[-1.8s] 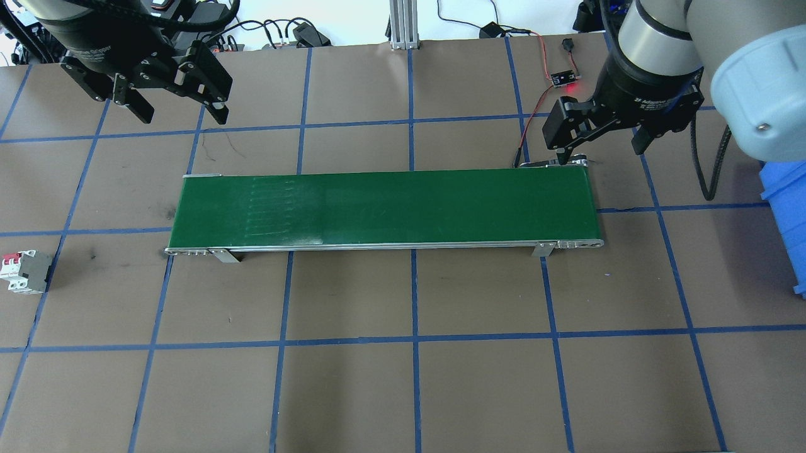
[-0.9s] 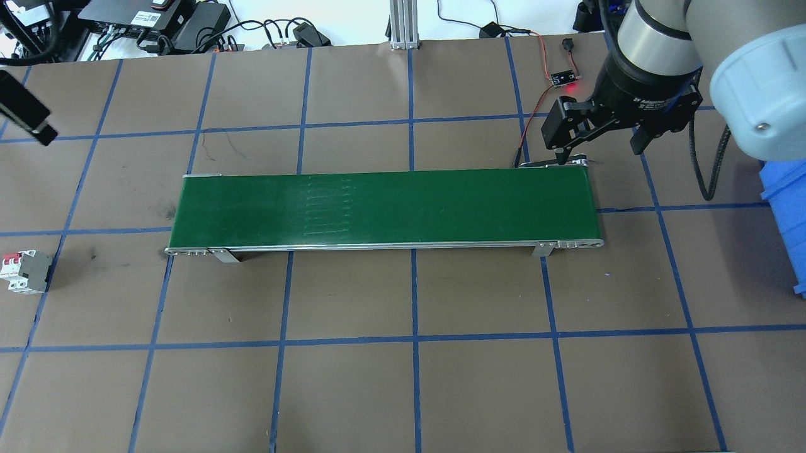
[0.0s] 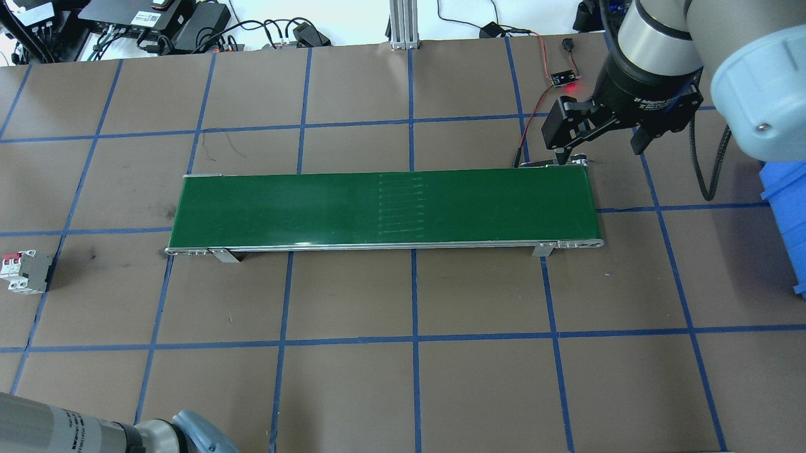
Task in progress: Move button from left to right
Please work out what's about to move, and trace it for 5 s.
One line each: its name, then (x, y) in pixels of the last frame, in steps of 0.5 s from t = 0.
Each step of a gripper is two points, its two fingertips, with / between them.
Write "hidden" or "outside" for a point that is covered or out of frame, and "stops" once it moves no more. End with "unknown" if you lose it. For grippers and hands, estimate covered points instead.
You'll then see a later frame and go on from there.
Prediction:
green push button with white body: hidden hidden hidden hidden hidden hidden hidden hidden hidden (173, 172) (197, 182)
robot's left gripper: outside outside outside outside outside outside outside outside (100, 154)/(100, 154) (169, 167)/(169, 167) (199, 182)/(199, 182)

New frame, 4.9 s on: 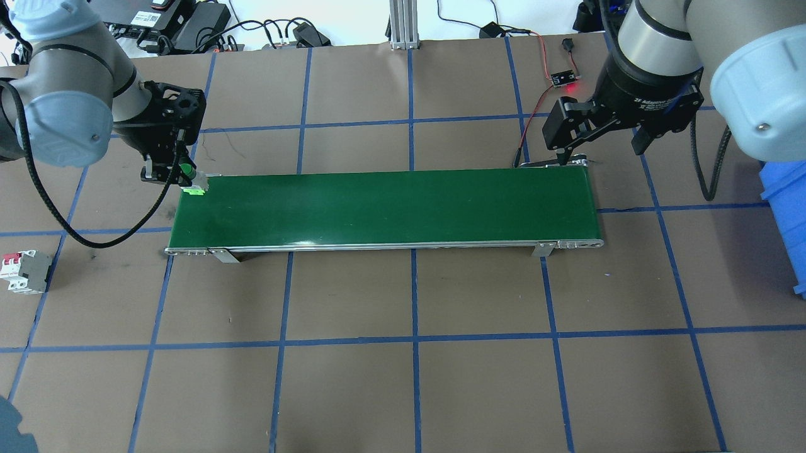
green push button with white body: (193, 180) (212, 190) (225, 193) (262, 192) (297, 191) (335, 190) (371, 189) (407, 189) (437, 188) (467, 188) (518, 186)
robot's left gripper: (194, 179)/(194, 179) (207, 184)/(206, 189) (215, 166)/(206, 206) (212, 157)/(207, 198) (220, 146)/(240, 184) (213, 106)/(268, 117) (174, 104)/(242, 103) (163, 100)/(234, 100) stops
robot's right gripper: (562, 158)/(634, 150) (562, 158)/(634, 150) (562, 158)/(634, 150) (563, 159)/(634, 149) (553, 165)/(618, 156) (531, 180)/(586, 173) (516, 190)/(566, 188) (504, 182)/(553, 188) (497, 173)/(546, 184) (488, 170)/(535, 183) (508, 191)/(518, 192)

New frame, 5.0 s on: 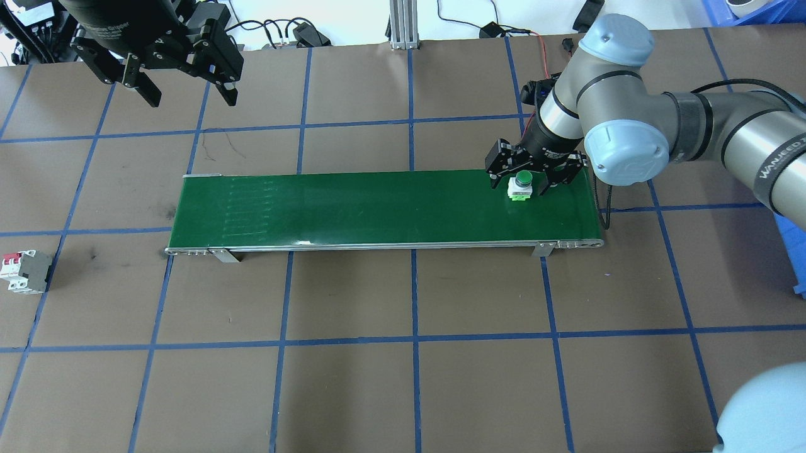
green push button with white body: (520, 186) (550, 183) (616, 154) (735, 157) hidden hidden hidden hidden hidden hidden hidden
robot's left gripper: (161, 101)/(232, 101) (160, 98)/(231, 98) (161, 97)/(232, 97) (160, 99)/(231, 99) (157, 96)/(228, 96) (157, 83)/(229, 82) (156, 79)/(228, 78) (164, 80)/(235, 76) (162, 80)/(235, 75) (161, 92)/(234, 85) (138, 96)/(214, 91)
robot's right gripper: (510, 191)/(518, 193) (548, 193)/(548, 193) (614, 162)/(614, 162) (766, 168)/(766, 168) outside outside outside outside outside outside (725, 139)/(767, 95)

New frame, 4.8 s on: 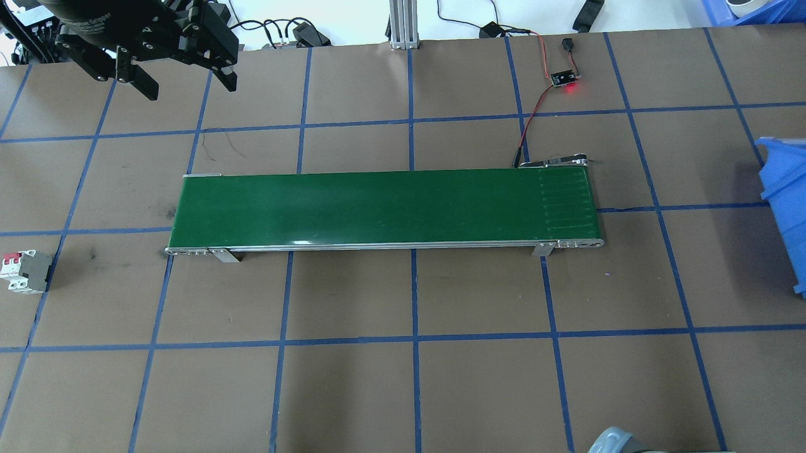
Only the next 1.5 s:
robot's right gripper: outside (646, 142)/(700, 108) (547, 156)/(615, 139) (523, 166)/(594, 154)

